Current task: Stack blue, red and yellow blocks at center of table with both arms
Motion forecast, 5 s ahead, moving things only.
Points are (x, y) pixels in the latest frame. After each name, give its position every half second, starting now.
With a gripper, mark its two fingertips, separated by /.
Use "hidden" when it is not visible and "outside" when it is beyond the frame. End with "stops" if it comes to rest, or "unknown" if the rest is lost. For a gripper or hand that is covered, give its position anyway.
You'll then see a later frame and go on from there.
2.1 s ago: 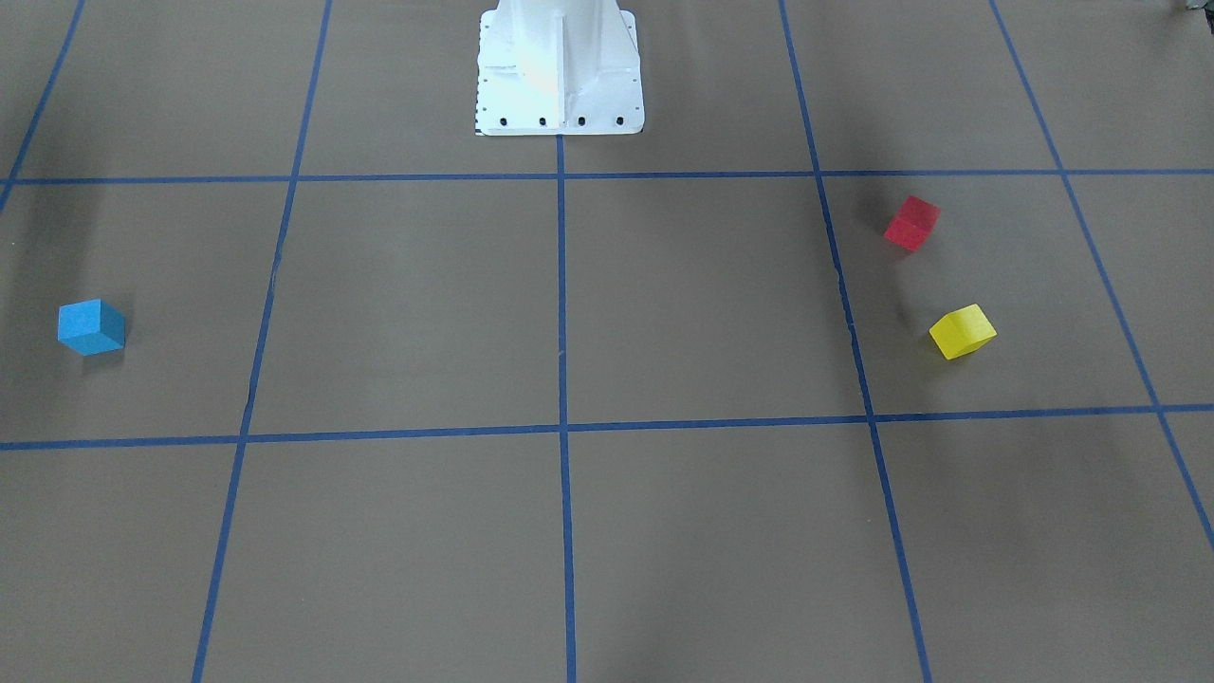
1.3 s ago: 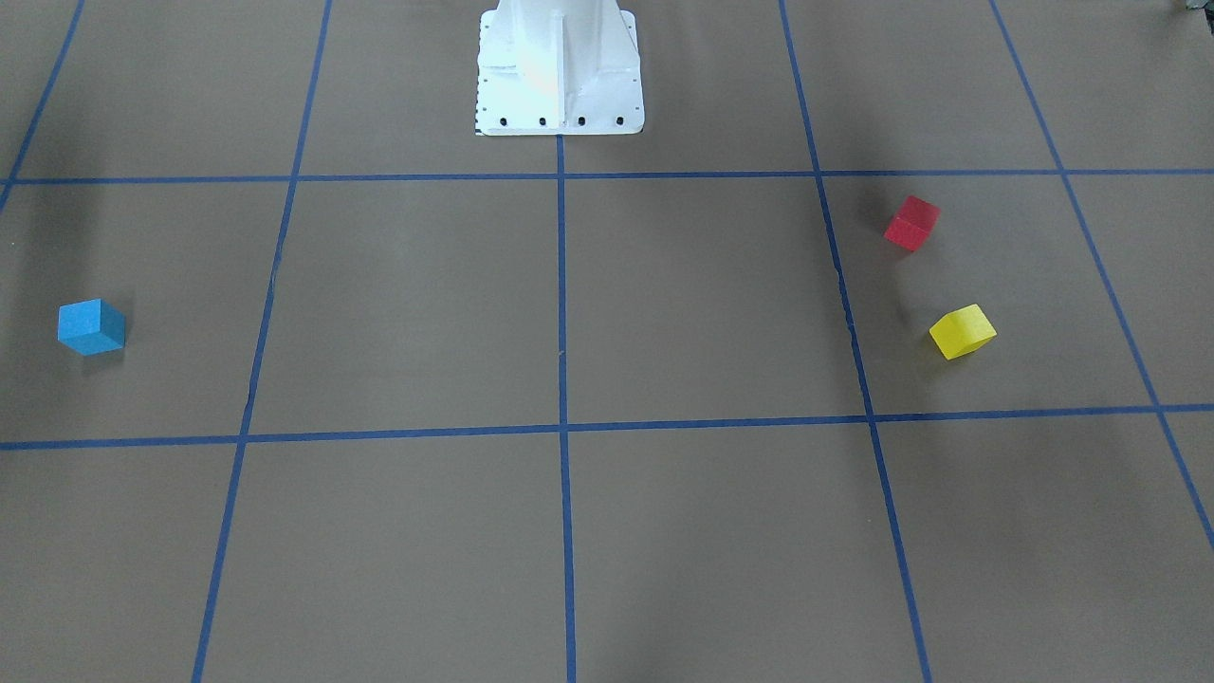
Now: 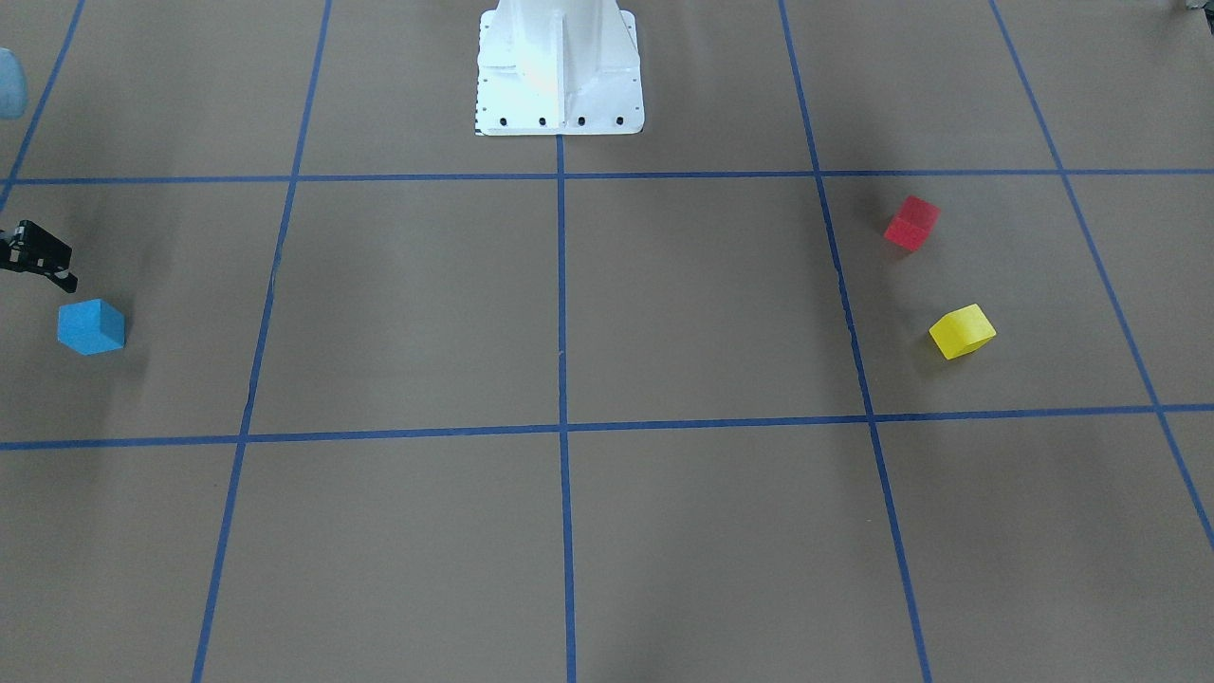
blue block: (91, 326) (91, 326) (91, 326) (91, 326) (91, 326) (149, 337) (229, 351) (386, 355) (556, 357) stops
robot's right gripper: (74, 292)/outside (99, 301)/(27, 315) (111, 305)/(40, 321) (131, 319)/(61, 335) (128, 326)/(79, 337) (130, 327)/(91, 336) (300, 347)/(255, 357) (508, 350)/(466, 355) (567, 355)/(527, 357) (591, 361)/(553, 362) (603, 358)/(546, 360)

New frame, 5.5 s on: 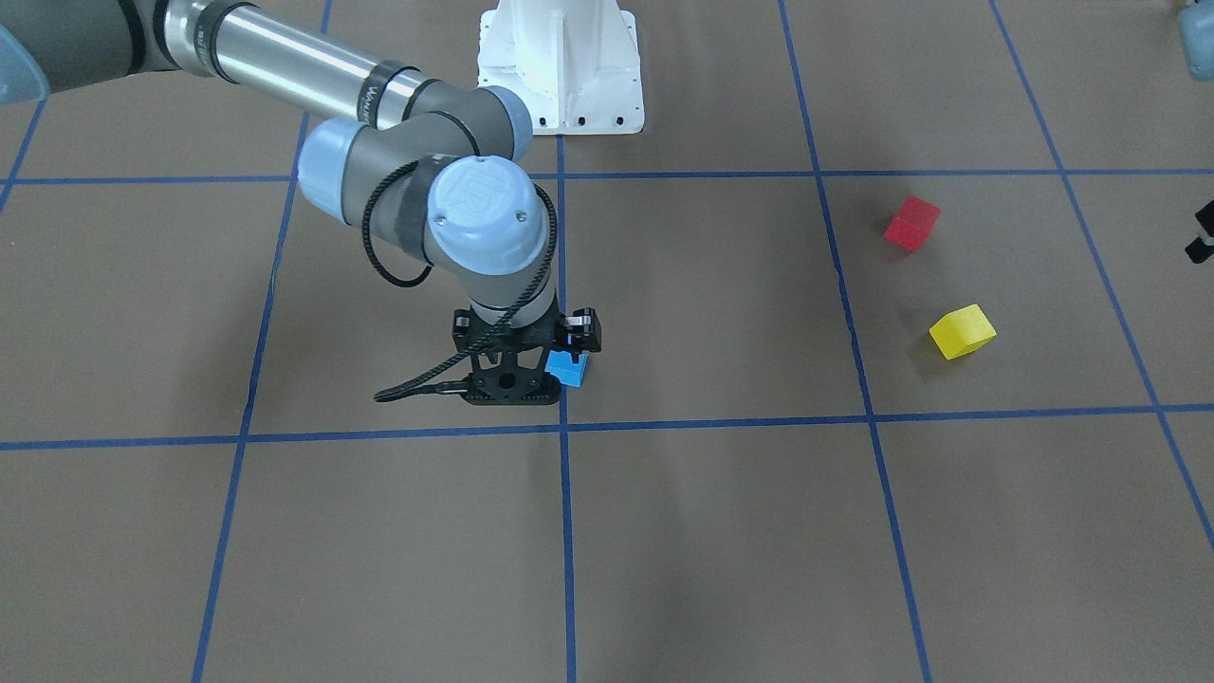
red block: (912, 222) (912, 222) (912, 222) (912, 222) (912, 222) (912, 222) (912, 222) (905, 206) (895, 188) (764, 219) (645, 247)
robot's left gripper: outside/(1196, 255) (1101, 222)/(1039, 229) (993, 218)/(931, 204) (966, 224)/(904, 199) (952, 233)/(894, 208) (950, 238)/(893, 214) (940, 236)/(885, 212) (929, 233)/(894, 219) (908, 202)/(875, 188) (801, 213)/(760, 202) (659, 253)/(614, 247)
robot's right gripper: (581, 359)/(506, 360) (426, 372)/(343, 381) (328, 386)/(241, 401) (299, 387)/(214, 401) (295, 386)/(209, 400) (294, 387)/(209, 400) (294, 387)/(209, 400) (292, 388)/(206, 401) (284, 389)/(197, 402) (175, 408)/(80, 427) outside

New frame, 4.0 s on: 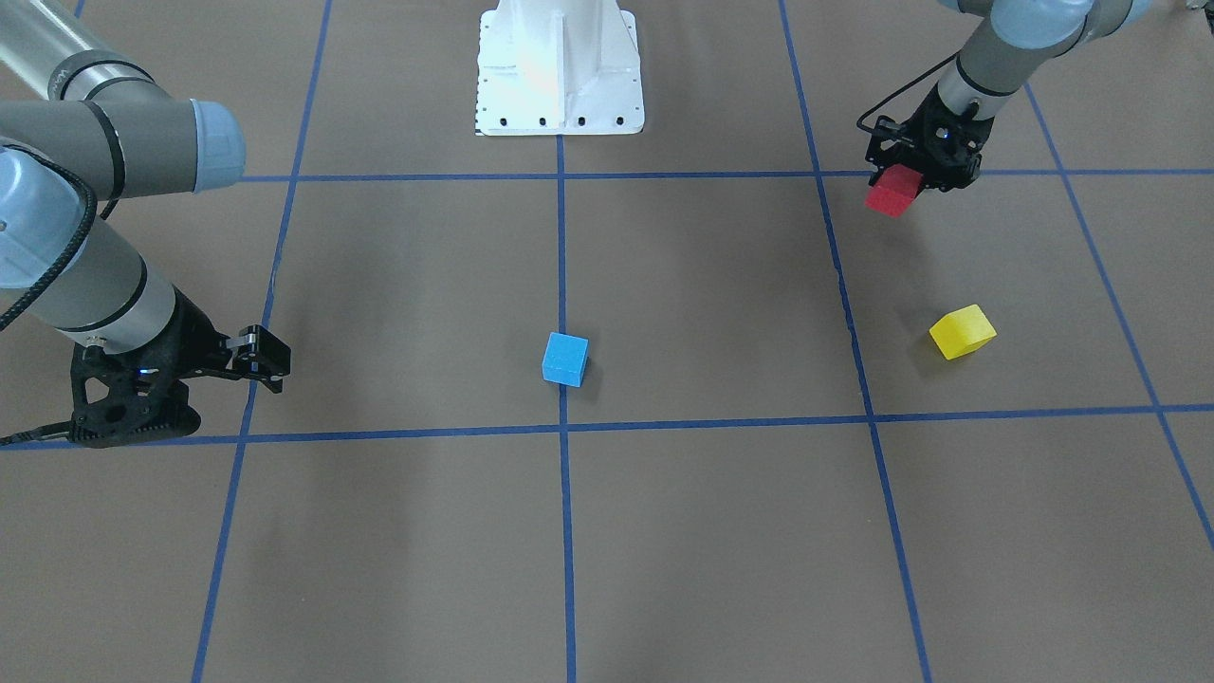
red block: (895, 188) (761, 219) (645, 247) hidden hidden hidden hidden hidden hidden hidden hidden
robot's left gripper: (907, 202)/(874, 187) (798, 213)/(757, 203) (657, 254)/(612, 248) (612, 305)/(569, 295) (601, 316)/(559, 304) (596, 321)/(555, 309) (592, 342)/(552, 330) (593, 347)/(552, 338) (590, 344)/(549, 336) (588, 354)/(548, 346) (589, 353)/(539, 343)
robot's right gripper: (283, 389)/(196, 403) (171, 409)/(76, 428) outside outside outside outside outside stops

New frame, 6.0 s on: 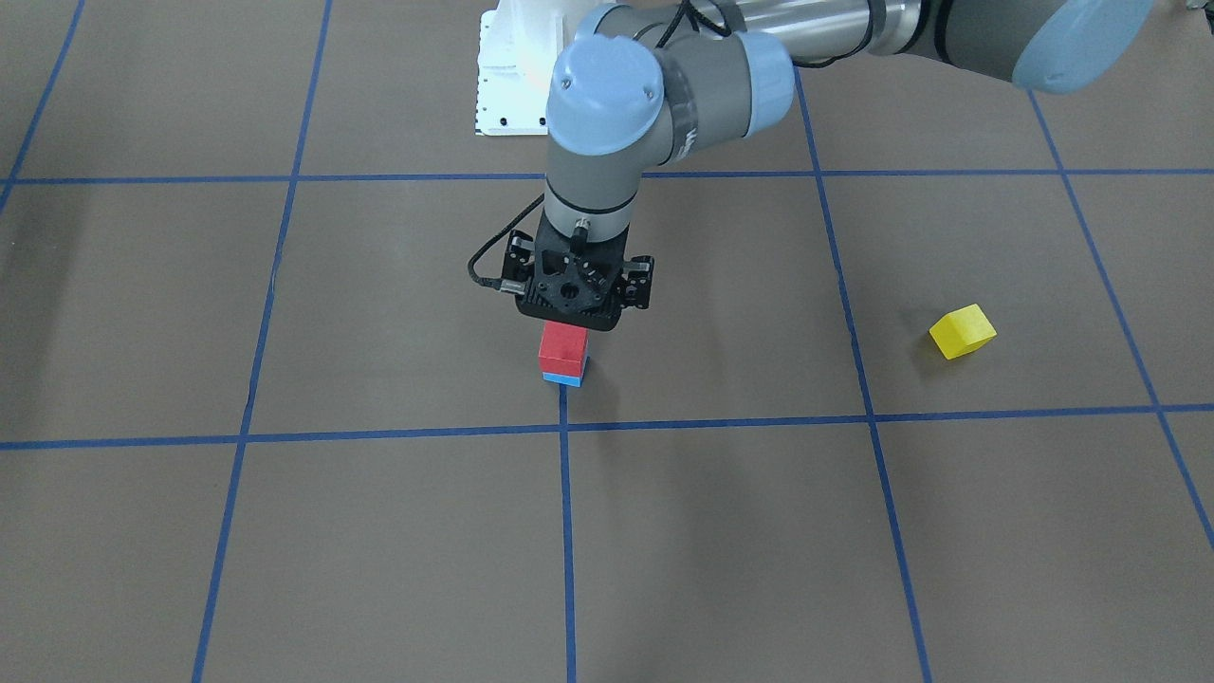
yellow block: (962, 332) (962, 332) (962, 332) (962, 332) (961, 332) (961, 332) (960, 332) (938, 306) (887, 276) (764, 271) (640, 291)
robot's left gripper: (662, 298)/(585, 281) (924, 261)/(847, 256) (996, 290)/(933, 310) (1011, 325)/(954, 347) (1007, 322)/(949, 342) (995, 325)/(938, 343) (986, 332)/(941, 346) (960, 319)/(927, 327) (904, 281)/(862, 282) (683, 260)/(638, 258) (580, 288)/(535, 282)

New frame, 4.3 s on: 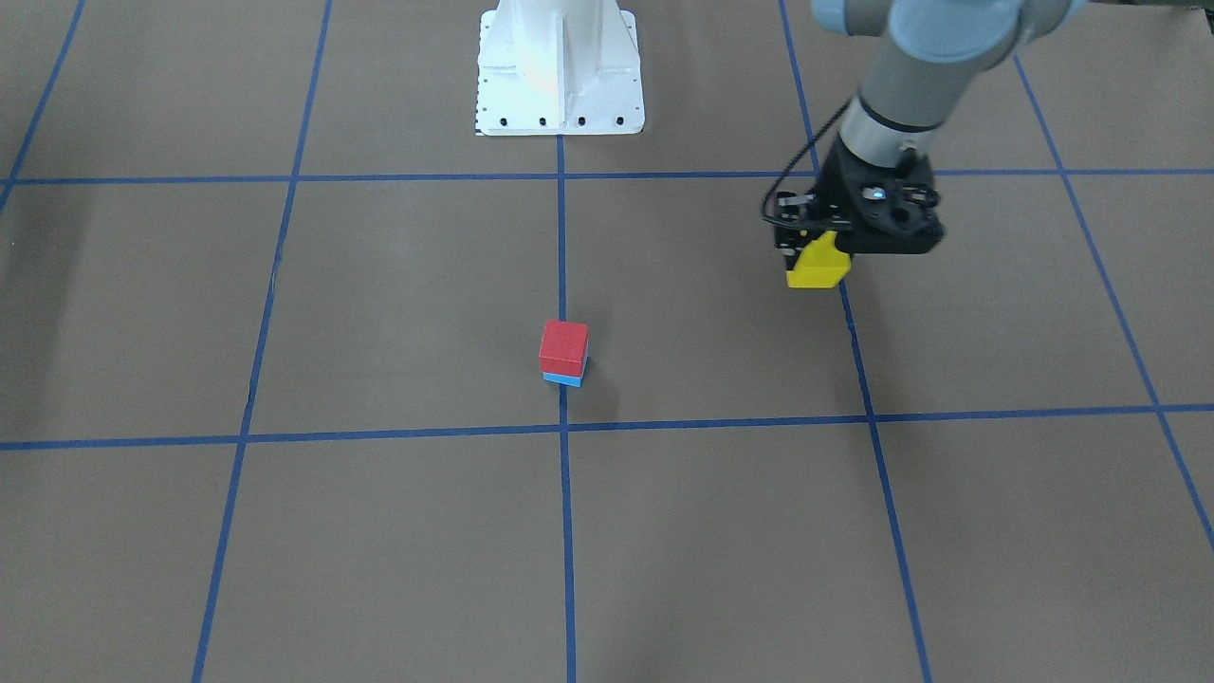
yellow block: (819, 262) (695, 282) (571, 303) (556, 313) (558, 321) stops
robot's left gripper: (789, 261)/(745, 260) (602, 274)/(557, 270) (576, 309)/(532, 301) (581, 340)/(539, 332) (584, 343)/(542, 335) (584, 342)/(542, 334) (586, 342)/(544, 334) (590, 334)/(529, 325) (601, 326)/(525, 313) (772, 275)/(692, 263) (1138, 286)/(1049, 275)

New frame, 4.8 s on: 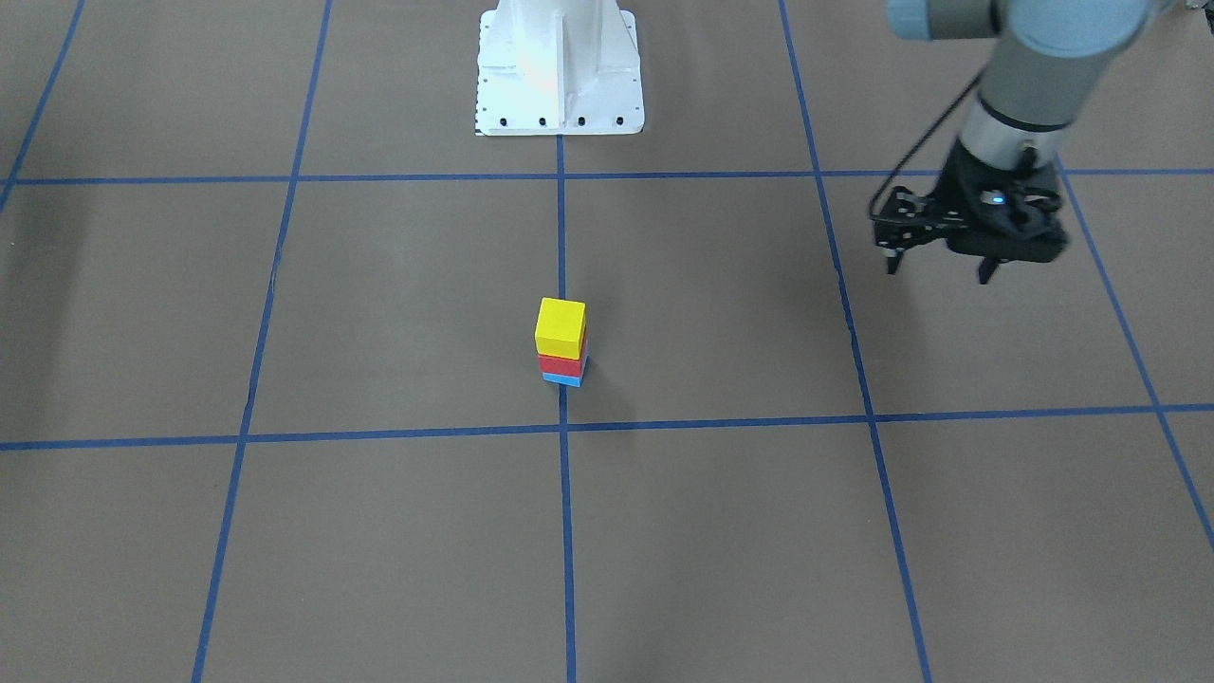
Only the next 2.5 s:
robot's left gripper: (991, 279)/(906, 270) outside outside outside stops

